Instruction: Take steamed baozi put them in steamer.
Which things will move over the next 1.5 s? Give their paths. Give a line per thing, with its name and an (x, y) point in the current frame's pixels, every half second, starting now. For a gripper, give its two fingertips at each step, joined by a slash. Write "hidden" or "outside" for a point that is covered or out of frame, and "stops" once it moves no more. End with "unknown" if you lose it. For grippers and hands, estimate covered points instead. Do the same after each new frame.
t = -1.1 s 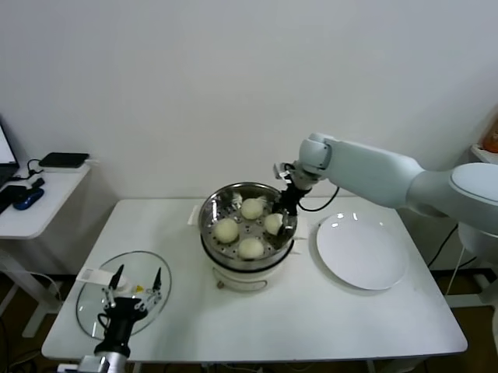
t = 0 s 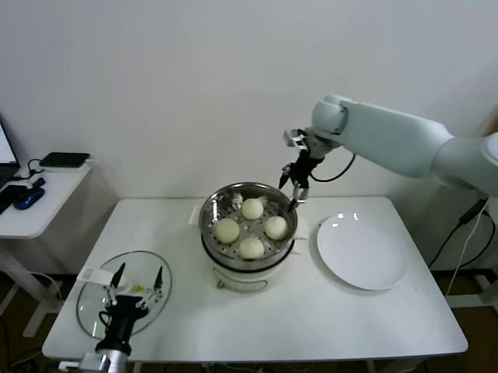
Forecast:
robot's left gripper: (123, 261)/(159, 264) (125, 262)/(161, 265) (130, 268)/(166, 271) (132, 271)/(168, 274)
robot's right gripper: (277, 192)/(284, 215) (312, 183)/(319, 208) (326, 191)/(324, 218) (325, 179)/(307, 202)

